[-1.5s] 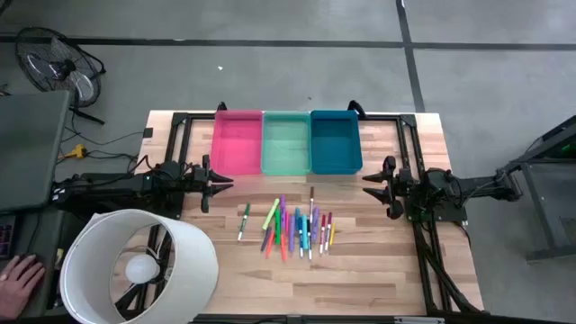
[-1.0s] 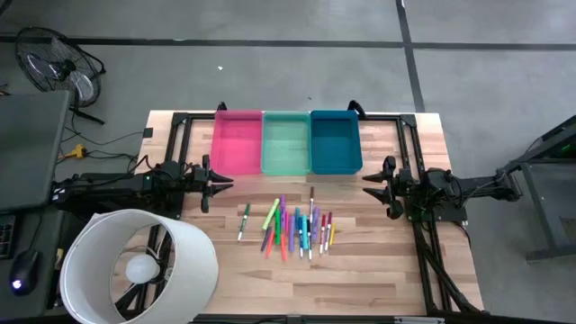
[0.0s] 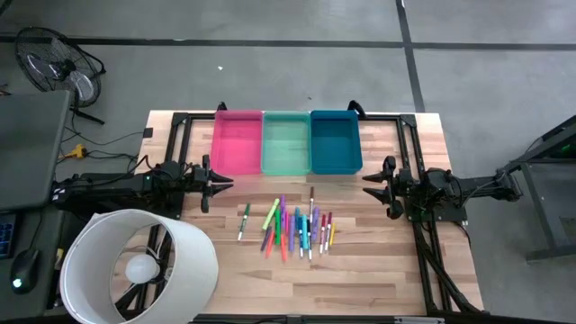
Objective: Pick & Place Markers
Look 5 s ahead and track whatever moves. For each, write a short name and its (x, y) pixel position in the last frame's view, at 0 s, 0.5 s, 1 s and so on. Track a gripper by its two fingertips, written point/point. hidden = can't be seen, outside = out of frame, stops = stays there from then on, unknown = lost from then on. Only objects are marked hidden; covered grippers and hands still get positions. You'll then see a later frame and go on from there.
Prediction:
robot's right gripper: (363, 190)/(362, 180) (363, 190)/(362, 180) (363, 190)/(362, 180) (363, 190)/(362, 180) (363, 186)/(361, 180) (360, 191)/(362, 188) (359, 194)/(365, 192) (347, 203)/(355, 202) (331, 221)/(340, 220) (331, 230)/(340, 230) (331, 231)/(340, 230)

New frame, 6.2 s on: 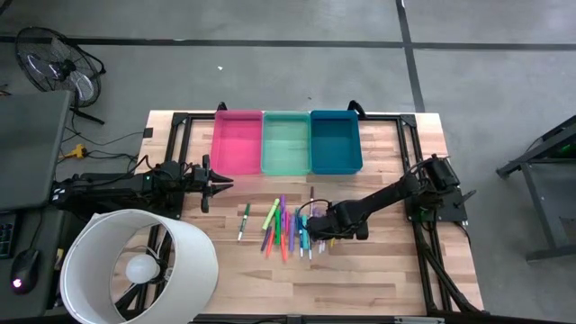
yellow marker: (333, 237) (335, 237) (336, 238) (340, 235) (345, 228) hidden hidden hidden hidden hidden hidden
robot's right gripper: (329, 242)/(338, 243) (331, 243)/(336, 243) (337, 244)/(338, 243) (341, 239)/(342, 239) (336, 215)/(337, 215) (317, 171)/(319, 171) (299, 156)/(299, 155) (290, 156)/(290, 154) (295, 162)/(295, 159) (295, 161)/(295, 155) (297, 149)/(300, 141)

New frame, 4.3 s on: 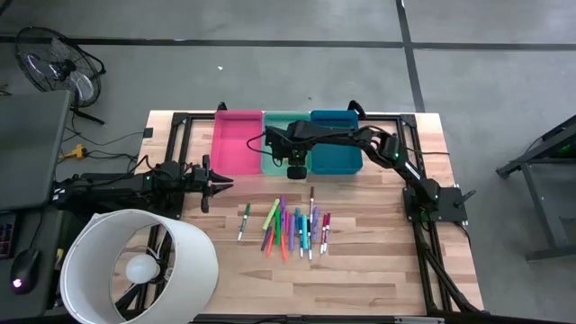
robot's right gripper: (295, 160)/(295, 156) (296, 155)/(297, 147) (301, 156)/(308, 149) (309, 175)/(317, 169) (319, 197)/(327, 192) (328, 220)/(337, 217) (327, 228)/(335, 226) (328, 231)/(337, 229) (328, 237)/(337, 237) stops

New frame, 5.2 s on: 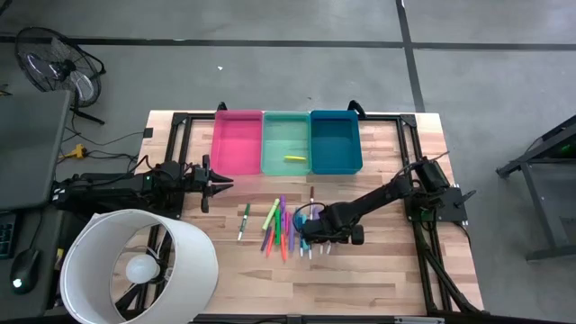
white marker with purple cap: (331, 235) (330, 235) (331, 232) (334, 213) hidden hidden hidden (339, 150) (337, 155) (336, 159) (335, 163)
robot's right gripper: (325, 236)/(333, 237) (329, 235)/(330, 235) (331, 234)/(332, 233) (333, 217)/(334, 217) (335, 181)/(335, 180) (340, 161)/(340, 160) (341, 151)/(341, 150) (340, 151)/(340, 150) (337, 156)/(337, 154) (337, 156)/(338, 152) (340, 158)/(344, 155)

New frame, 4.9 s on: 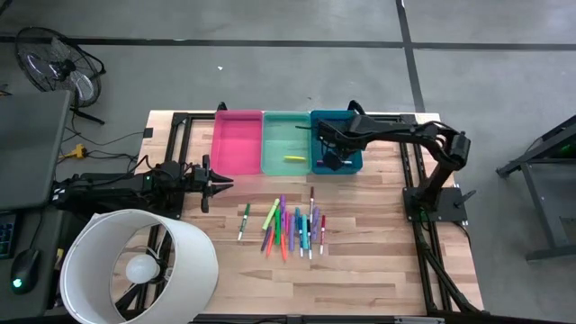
white marker with red cap: (322, 234) (322, 234) (322, 234) (322, 234) (322, 234) (323, 234) (326, 235) (330, 233) (337, 219) (343, 190) (347, 168)
robot's right gripper: (343, 152)/(346, 148) (334, 189)/(339, 187) (329, 217)/(334, 216) (320, 231)/(327, 230) (319, 238)/(326, 238) (321, 239)/(327, 238) (330, 237)/(331, 236) (331, 235)/(332, 234) (335, 222)/(336, 221) (342, 187)/(343, 187) (343, 160)/(344, 159)

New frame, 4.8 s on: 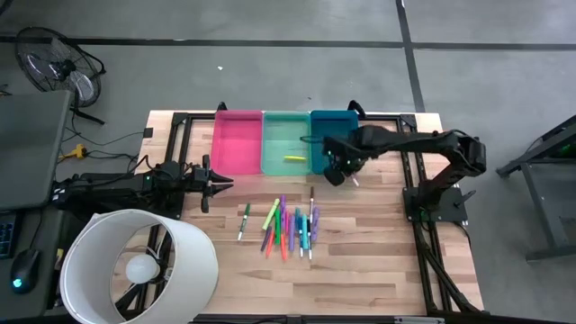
white marker with red cap: (347, 168) hidden hidden hidden hidden hidden (335, 168) stops
robot's right gripper: (345, 170)/(346, 169) (342, 149)/(343, 148) (338, 149)/(338, 148) (335, 155)/(335, 153) (338, 151)/(338, 146) (334, 168)/(340, 164) (329, 200)/(335, 198) (317, 219)/(324, 217) (315, 224)/(322, 222) (310, 223)/(323, 220) (315, 226)/(327, 223)

